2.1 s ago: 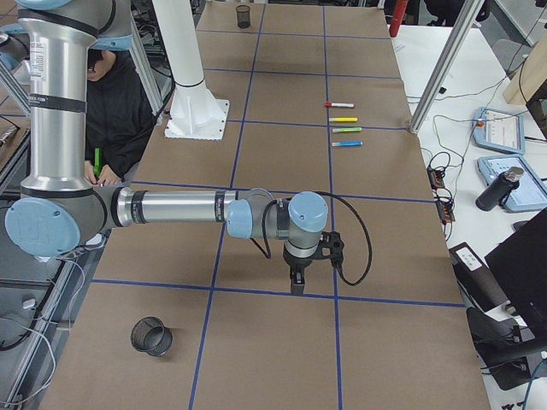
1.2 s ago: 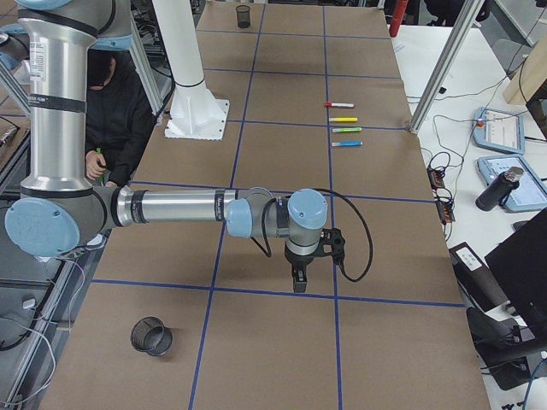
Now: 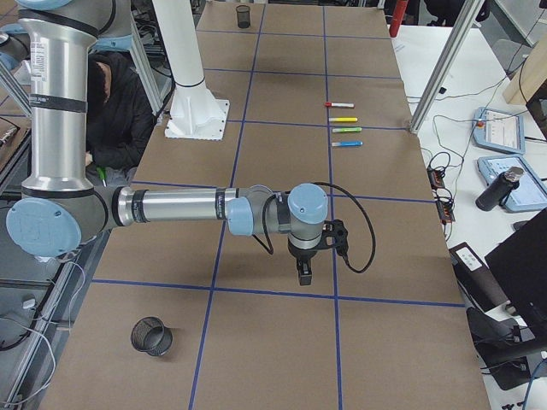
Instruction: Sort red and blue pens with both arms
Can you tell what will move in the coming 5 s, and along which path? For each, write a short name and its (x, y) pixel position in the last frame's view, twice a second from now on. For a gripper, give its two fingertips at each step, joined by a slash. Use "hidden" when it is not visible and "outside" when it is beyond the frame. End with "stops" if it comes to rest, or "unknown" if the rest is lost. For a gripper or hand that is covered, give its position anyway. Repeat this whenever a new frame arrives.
robot's left gripper: outside/(318, 1) (330, 3)/(327, 10) (341, 26)/(340, 34) (343, 51)/(343, 59) (341, 74)/(342, 84) (338, 91)/(338, 101) (335, 97)/(335, 107) (334, 101)/(334, 109) stops
robot's right gripper: (303, 247)/(307, 276) (317, 227)/(325, 255) (318, 222)/(326, 249) (317, 222)/(325, 248) (323, 204)/(327, 230) (327, 190)/(332, 214) (329, 187)/(334, 211) (331, 184)/(336, 207) stops

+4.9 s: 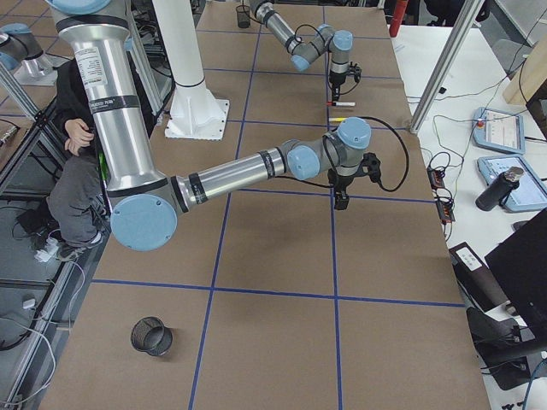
white pen with red cap: (341, 104) (346, 89) (350, 73) (355, 58) (347, 48) (340, 38) (338, 32) (337, 27) (337, 22) (336, 16) hidden
robot's left gripper: (333, 105)/(333, 107) (342, 89)/(342, 91) (345, 70)/(346, 72) (347, 61)/(348, 63) (344, 51)/(345, 53) (332, 41)/(333, 42) (330, 36)/(331, 38) (330, 33)/(331, 34) (331, 32)/(331, 33) (328, 20)/(328, 22) (323, 3)/(324, 5)
robot's right gripper: (332, 184)/(337, 207) (344, 164)/(347, 186) (347, 142)/(350, 161) (345, 137)/(347, 153) (340, 136)/(342, 150) (337, 138)/(340, 152) (337, 142)/(339, 154) (337, 143)/(338, 152) (337, 145)/(338, 149) (339, 145)/(340, 147) (347, 141)/(348, 144)

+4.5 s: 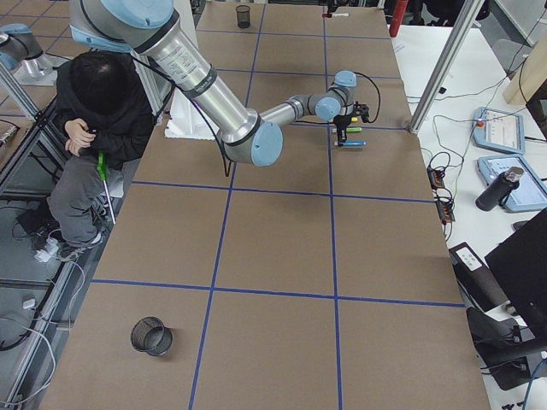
blue pen: (350, 143) (358, 147) (366, 151) (373, 165) (380, 178) (385, 185) (390, 192) (390, 200) (381, 211) (360, 225) (347, 234)
robot's left gripper: (328, 19)/(328, 21) (323, 2)/(323, 4) outside outside (268, 4)/(269, 5) (263, 0)/(265, 1) outside outside (239, 1)/(242, 1) stops
robot's right gripper: (339, 144)/(340, 147) (348, 141)/(348, 144) (354, 151)/(355, 154) (361, 161)/(362, 164) (368, 178)/(370, 181) (374, 189)/(376, 193) (377, 193)/(379, 196) (380, 198)/(382, 202) (368, 212)/(371, 215) (343, 224)/(346, 228) (332, 229)/(334, 234)

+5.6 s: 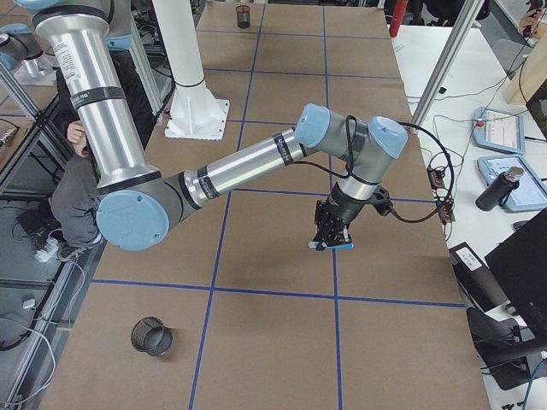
blue pen: (331, 245) (298, 267) (264, 288) hidden hidden hidden hidden hidden hidden hidden hidden
robot's left gripper: (234, 3)/(247, 3) outside outside outside outside outside stops
robot's right gripper: (313, 247)/(315, 253) (286, 267)/(288, 273) (251, 285)/(252, 292) (199, 307)/(198, 313) (144, 313)/(142, 320) (114, 305)/(110, 311) (111, 308)/(106, 313) (113, 316)/(108, 322) (113, 321)/(109, 327) (123, 312)/(104, 337) (150, 312)/(125, 345)

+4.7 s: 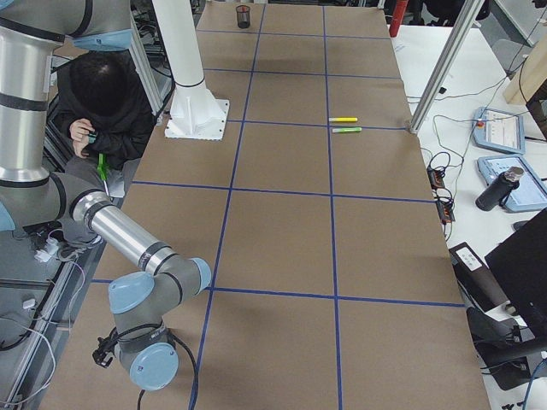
robot's right gripper: (130, 310)/(106, 342) (164, 316)/(140, 350) (224, 322)/(204, 357) (286, 291)/(271, 324) (300, 279)/(290, 312) (310, 261)/(303, 291) (318, 239)/(313, 268) (316, 240)/(311, 268) (310, 253)/(304, 281) stops

